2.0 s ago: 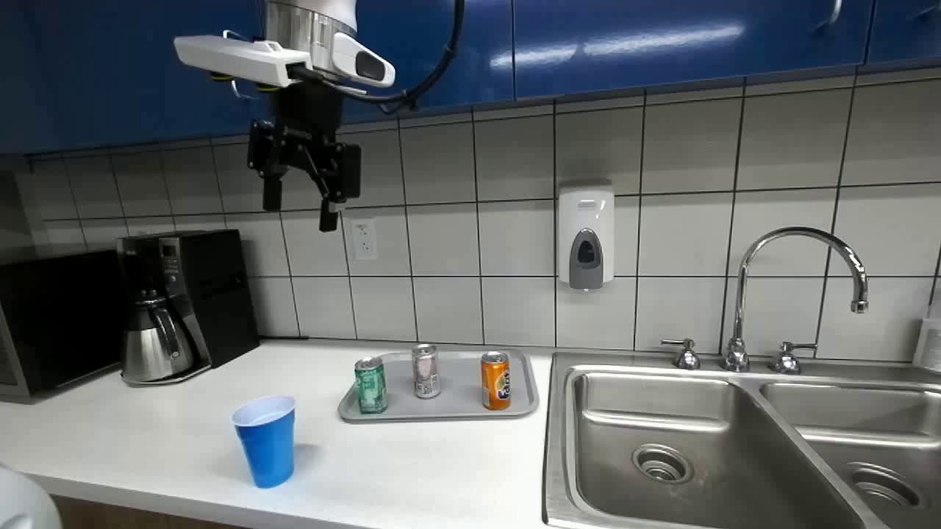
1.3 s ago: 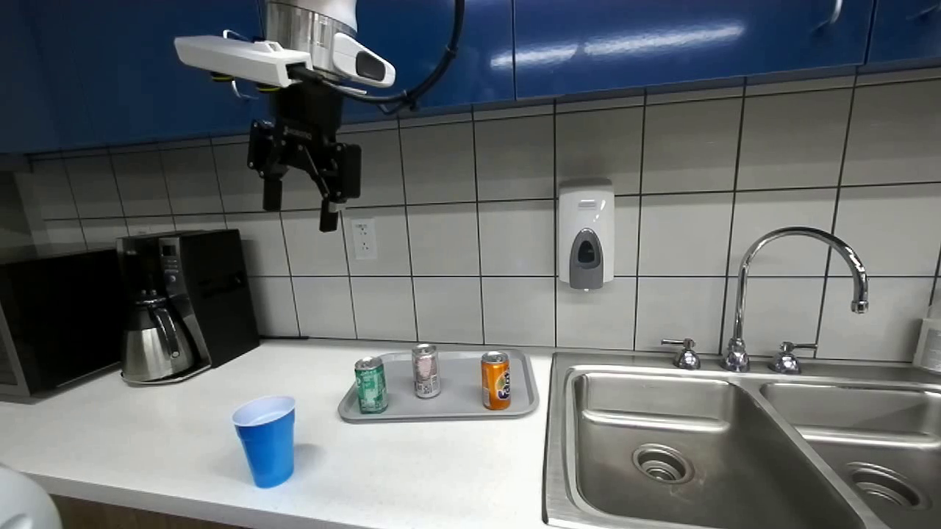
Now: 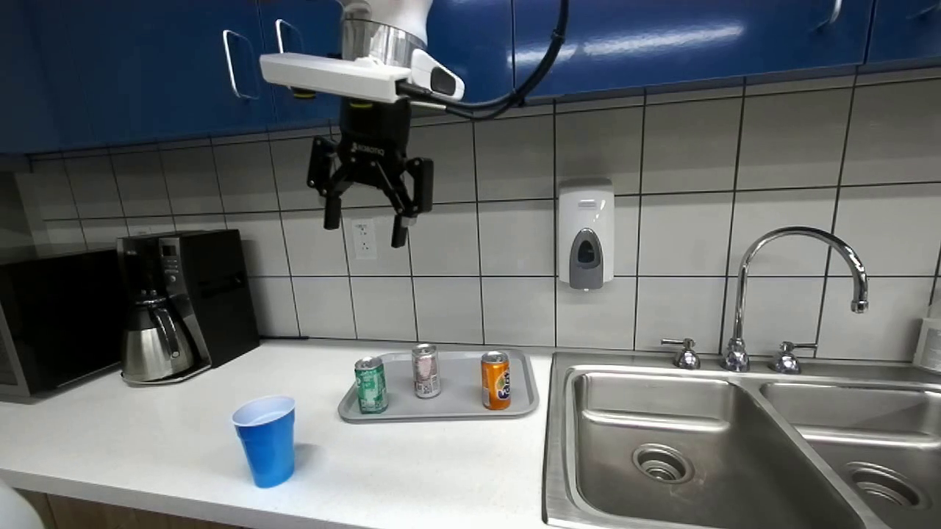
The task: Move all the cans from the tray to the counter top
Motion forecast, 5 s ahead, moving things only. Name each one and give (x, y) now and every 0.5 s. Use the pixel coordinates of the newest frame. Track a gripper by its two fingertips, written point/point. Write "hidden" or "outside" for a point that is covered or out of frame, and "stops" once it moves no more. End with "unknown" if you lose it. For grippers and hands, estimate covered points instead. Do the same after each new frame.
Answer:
gripper: (400, 247)/(336, 231) (455, 277)/(396, 269) (500, 296)/(442, 292) (505, 318)/(447, 316) (495, 342)/(439, 340) (503, 353)/(449, 354) (509, 362)/(457, 367) (507, 371)/(458, 375) (516, 373)/(470, 376) stops

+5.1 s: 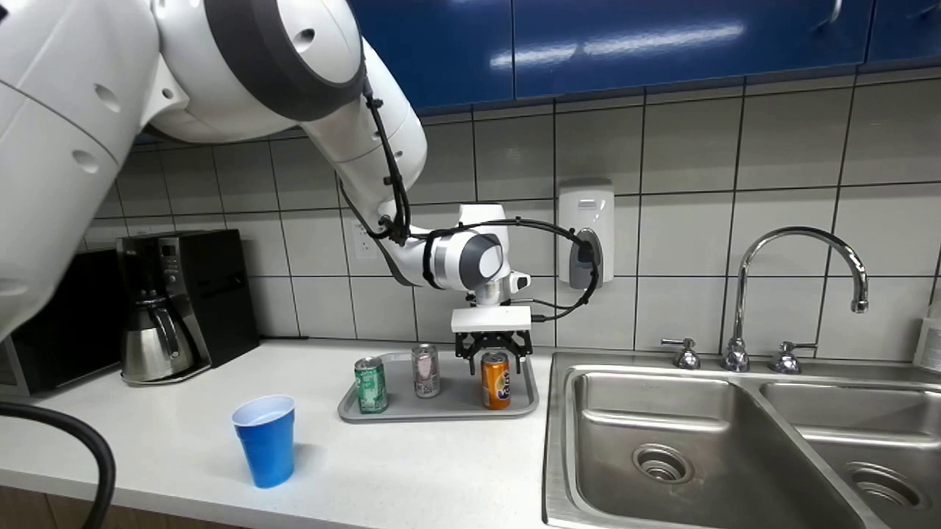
orange soda can: (496, 381) (496, 381) (498, 381) (498, 378) (496, 373) (493, 375) (489, 382) (483, 392) (482, 404) (486, 415) (489, 423)
gripper: (517, 372)/(475, 375) (518, 373)/(478, 376) (512, 378)/(484, 380) (511, 376)/(484, 378) (510, 370)/(483, 372) (508, 372)/(479, 373) (504, 379)/(474, 380) (500, 388)/(469, 389) (498, 403)/(466, 405) (504, 413)/(471, 414) (508, 420)/(473, 421)

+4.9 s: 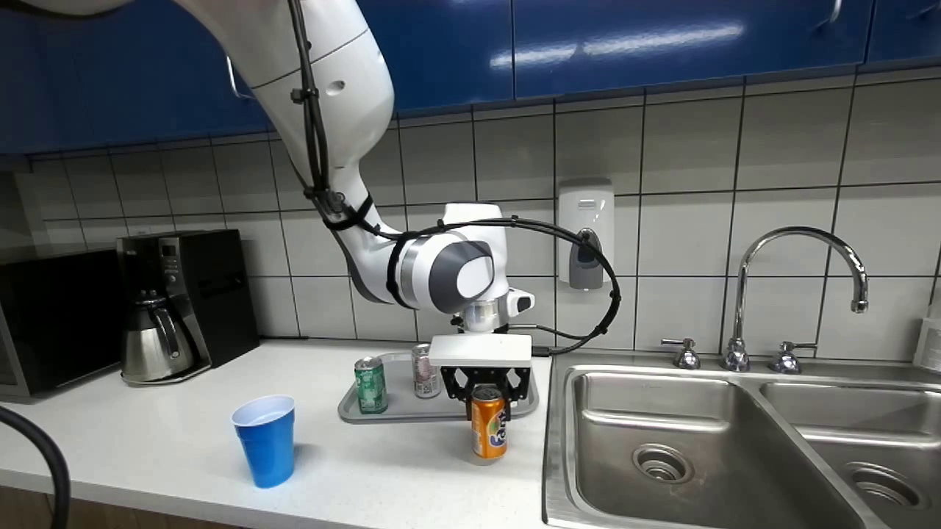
gripper: (507, 418)/(473, 419) (509, 424)/(474, 425) (520, 417)/(468, 418) (520, 396)/(469, 398) (510, 377)/(460, 381) (491, 365)/(443, 370) (476, 363)/(429, 369) (460, 365)/(414, 372) (444, 369)/(399, 376) stops

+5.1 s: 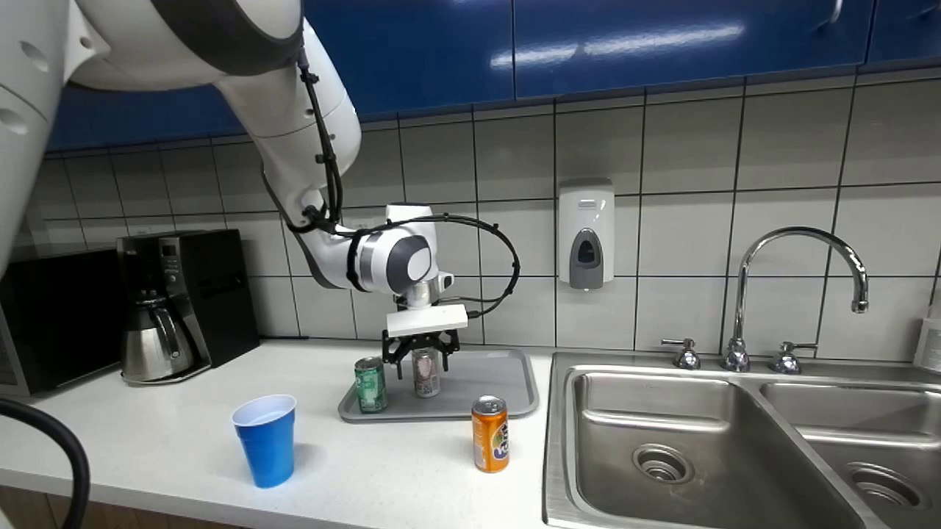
silver soda can: (426, 370) (426, 370) (426, 370) (426, 370) (425, 370) (425, 370) (422, 367) (421, 367) (421, 372) (422, 381) (423, 394)
gripper: (444, 369)/(402, 378) (447, 364)/(407, 374) (446, 364)/(407, 373) (446, 363)/(407, 372) (437, 367)/(412, 373) (437, 367)/(412, 373) (436, 363)/(410, 369) (434, 362)/(408, 368) (434, 367)/(406, 373) (437, 376)/(407, 382) (440, 388)/(409, 395)

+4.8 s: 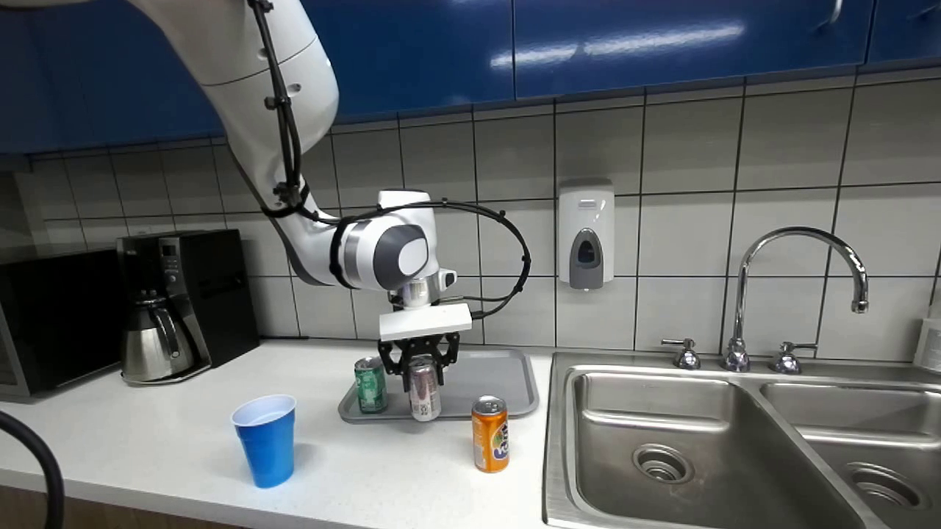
silver soda can: (423, 388) (422, 403) (418, 414) (418, 426) stops
gripper: (439, 383)/(408, 390) (438, 397)/(407, 405) (434, 410)/(401, 418) (434, 416)/(400, 425) (443, 404)/(392, 418) (439, 391)/(389, 404) (433, 375)/(384, 389) (426, 369)/(378, 385) (412, 367)/(365, 383) (401, 370)/(355, 387) (401, 372)/(355, 388)

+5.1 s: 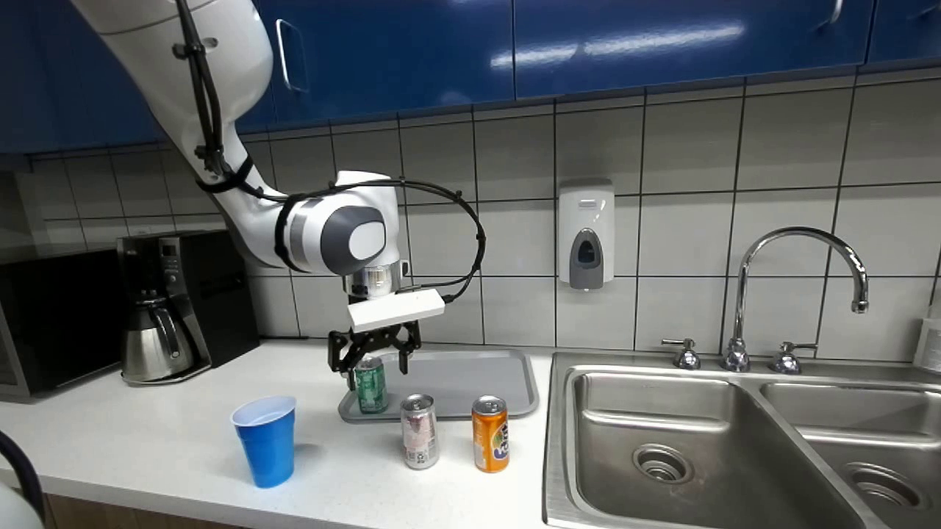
gripper: (401, 372)/(355, 388) (397, 377)/(352, 395) (396, 377)/(351, 396) (393, 375)/(348, 393) (390, 377)/(345, 392) (389, 377)/(345, 390) (390, 377)/(346, 390) (392, 377)/(349, 389) (385, 382)/(357, 390) (382, 381)/(354, 389) (377, 378)/(349, 387)

